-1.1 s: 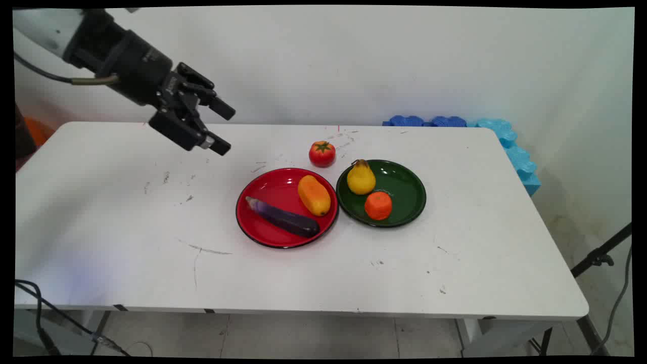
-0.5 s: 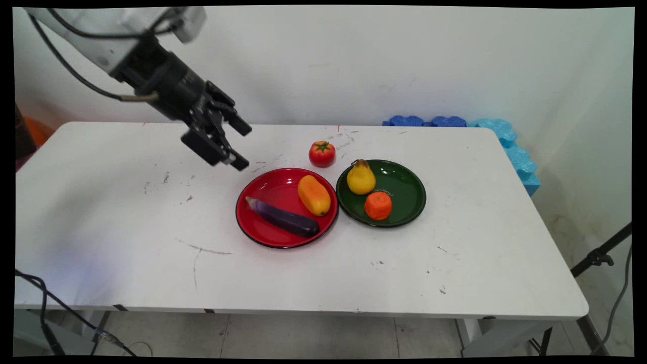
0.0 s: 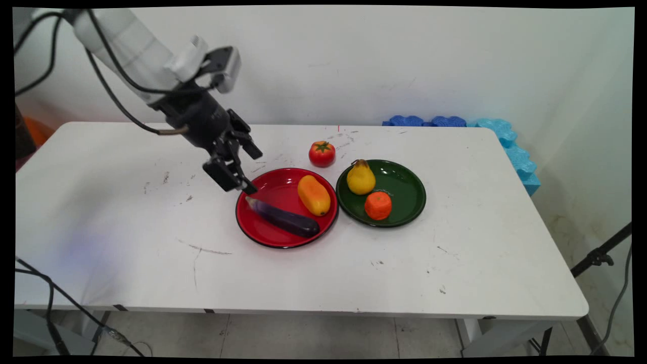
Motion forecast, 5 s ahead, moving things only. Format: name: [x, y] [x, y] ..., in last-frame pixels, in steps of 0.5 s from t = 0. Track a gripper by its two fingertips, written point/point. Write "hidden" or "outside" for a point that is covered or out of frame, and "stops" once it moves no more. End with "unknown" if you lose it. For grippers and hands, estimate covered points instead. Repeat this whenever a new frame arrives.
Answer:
black robot gripper: [254, 192]/[259, 156] [260, 205]/[268, 170] [260, 211]/[272, 178] [266, 216]/[277, 185] [270, 220]/[284, 190] [282, 217]/[296, 189] [292, 215]/[304, 186] [288, 217]/[298, 187] [274, 220]/[285, 193] [268, 223]/[280, 199] [268, 222]/[278, 202]

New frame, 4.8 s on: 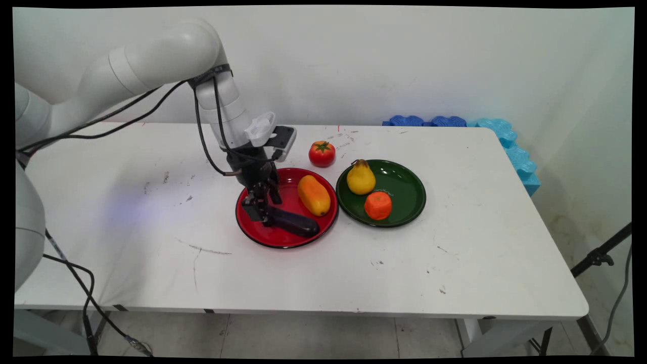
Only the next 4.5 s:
purple eggplant: [284, 218] [287, 214] [290, 210] [301, 195] [319, 196] [336, 196] [347, 226] [356, 252] [362, 265] [363, 273]
black robot gripper: [267, 224]/[278, 202] [270, 218]/[279, 202] [274, 211]/[280, 201] [285, 196]/[291, 188] [303, 200]/[309, 189] [320, 204]/[327, 191] [330, 235]/[337, 222] [340, 263]/[346, 249] [347, 277]/[351, 264] [349, 286]/[353, 273]

